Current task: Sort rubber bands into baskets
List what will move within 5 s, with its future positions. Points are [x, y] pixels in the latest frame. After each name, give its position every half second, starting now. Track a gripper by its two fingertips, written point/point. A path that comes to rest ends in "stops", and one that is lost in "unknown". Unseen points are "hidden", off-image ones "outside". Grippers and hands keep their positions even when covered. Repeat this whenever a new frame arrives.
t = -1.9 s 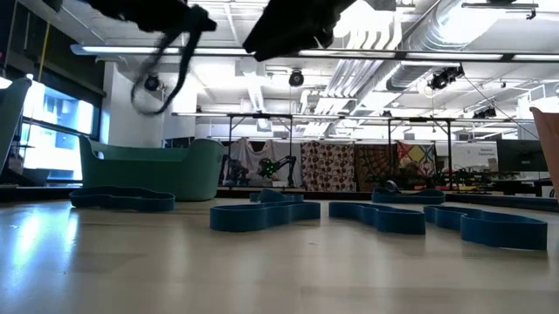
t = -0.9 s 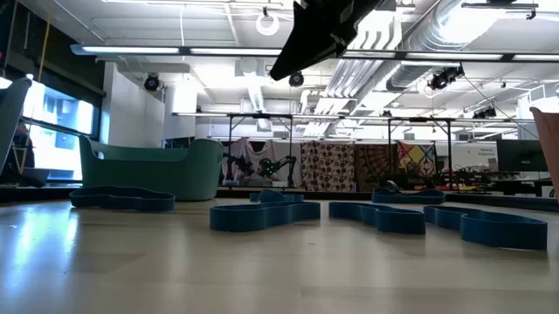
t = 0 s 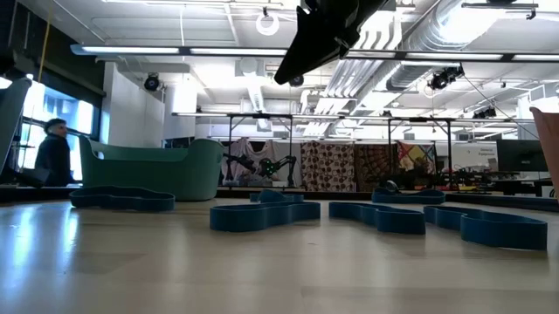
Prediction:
blue rubber band: [377, 218] [377, 218] [377, 218] [377, 218] [377, 218] [392, 210] [373, 205] [282, 130] [239, 100] [259, 101] [250, 106]
robot's left gripper: outside outside outside outside outside outside outside [121, 33]/[109, 24] [178, 40]/[163, 26] [209, 55]/[198, 42] [214, 61]/[208, 55]
robot's right gripper: [277, 81]/[277, 81] [279, 83]/[279, 83] [283, 86]/[283, 86] [318, 105]/[319, 105] [341, 177]/[353, 175] [363, 218]/[379, 214] [343, 202]/[344, 202] [280, 110]/[280, 110] [233, 60]/[233, 60] [224, 51]/[224, 51] [220, 46]/[220, 46]

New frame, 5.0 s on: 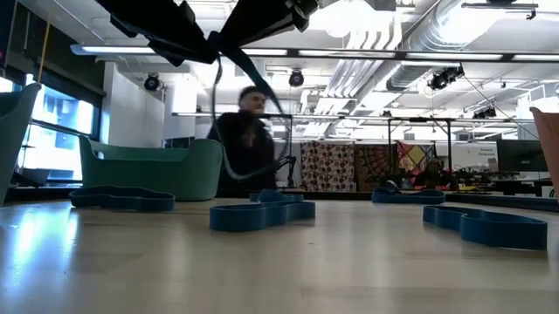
blue rubber band: [250, 106] [246, 103] [247, 99] [238, 98] [230, 77] [147, 41] hidden hidden hidden hidden hidden
robot's left gripper: [214, 61]/[208, 55] [211, 67]/[205, 64] [218, 66]/[207, 61] [221, 57]/[216, 55] [203, 42]/[202, 42] outside outside outside outside outside outside
robot's right gripper: [220, 46]/[220, 46] [220, 44]/[220, 44] [221, 46]/[221, 46] [219, 45]/[219, 45] [225, 45]/[235, 53] [269, 63]/[270, 63] [277, 91]/[277, 91] [278, 92]/[278, 92] [278, 93]/[278, 93] [277, 95]/[277, 95] [265, 92]/[265, 92]

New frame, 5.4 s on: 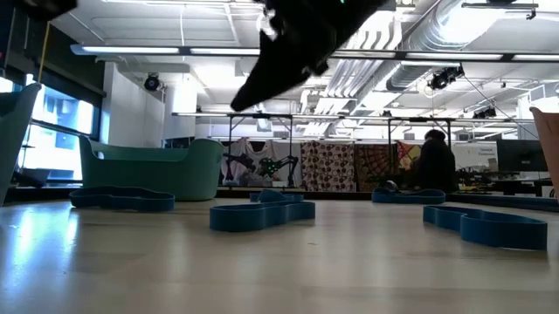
blue rubber band: [122, 199] [122, 199] [122, 199] [122, 199] [123, 199] [126, 175] [70, 87] hidden hidden hidden hidden
grey-blue plastic basket: [15, 140] [15, 140] [15, 140] [15, 140] [15, 140] [15, 140] [15, 140] [15, 140] [15, 140] [10, 132] [7, 127]
robot's left gripper: outside [98, 59]/[97, 58] [159, 146]/[143, 145] [180, 186]/[155, 192] [172, 204]/[150, 210] [159, 176]/[158, 176] [152, 49]/[152, 49] outside outside outside outside
robot's right gripper: [234, 109]/[234, 109] [289, 94]/[289, 94] [314, 98]/[314, 98] [317, 99]/[317, 99] [319, 102]/[319, 102] [319, 101]/[319, 101] [316, 99]/[316, 99] [316, 98]/[316, 98] [316, 98]/[316, 98] [316, 101]/[316, 101] [315, 103]/[315, 103]

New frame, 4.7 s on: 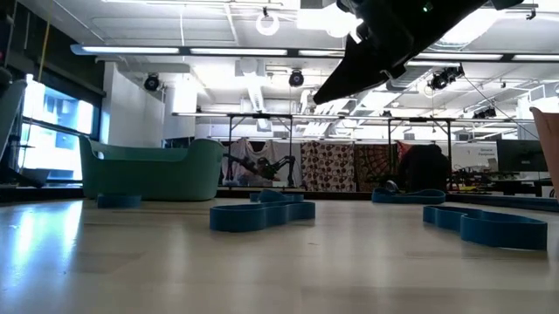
blue rubber band: [269, 196] [269, 196] [269, 196] [269, 196] [269, 196] [269, 196] [269, 196] [268, 196] [252, 173] [217, 120] [146, 87]
robot's left gripper: outside outside [117, 63]/[116, 62] [213, 136]/[213, 136] [251, 169]/[250, 170] [267, 171]/[262, 176] [268, 175]/[262, 179] [260, 193]/[253, 198] [255, 182]/[254, 182] [243, 96]/[243, 96] [131, 4]/[131, 4]
robot's right gripper: [315, 102]/[315, 102] [315, 103]/[315, 103] [320, 114]/[320, 114] [329, 138]/[329, 138] [332, 141]/[332, 141] [337, 147]/[337, 147] stops

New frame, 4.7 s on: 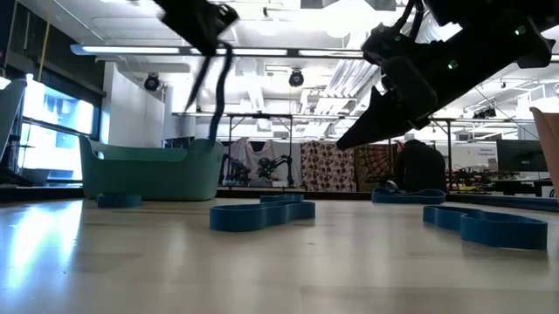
blue rubber band: [204, 99] [107, 79] [30, 63] hidden hidden hidden hidden hidden hidden hidden hidden
pink plastic basket: [550, 155] [550, 155] [550, 155] [550, 155] [550, 155] [550, 155] [550, 155] [550, 155] [550, 155] [547, 160] [542, 164]
robot's left gripper: [213, 59]/[213, 59] outside outside outside outside outside outside outside [106, 38]/[106, 38] [146, 58]/[146, 58] [147, 58]/[146, 58]
robot's right gripper: [337, 148]/[337, 148] [337, 147]/[337, 147] [336, 146]/[336, 146] [334, 144]/[334, 144] [334, 144]/[334, 144] [334, 144]/[334, 144] [321, 122]/[321, 122] [360, 139]/[368, 137] [372, 161]/[383, 159] [380, 186]/[389, 182] [381, 188]/[388, 185]

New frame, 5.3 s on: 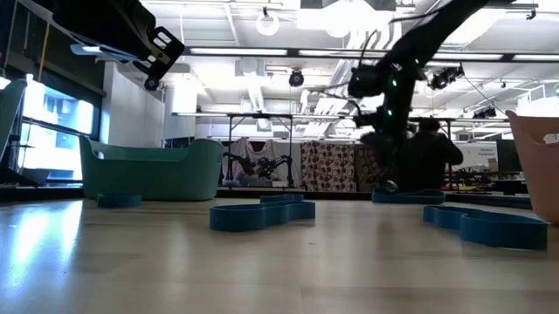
blue rubber band: [408, 196] [408, 196] [408, 196] [404, 190] [395, 179] [363, 140] [326, 95] [296, 61] [248, 32] [245, 17] [243, 19]
robot's left gripper: [146, 58]/[146, 58] [139, 68]/[139, 68] [137, 72]/[137, 72] [137, 72]/[137, 72] [137, 71]/[137, 71] [162, 82]/[162, 82] [195, 66]/[187, 60] [226, 28]/[216, 12] [252, 13]/outside outside outside
robot's right gripper: [382, 172]/[388, 168] [379, 182]/[379, 177] [383, 192]/[381, 186] [381, 191]/[381, 191] [369, 164]/[369, 164] [350, 108]/[350, 108] [317, 64]/[317, 64] [282, 5]/[282, 5] outside outside outside

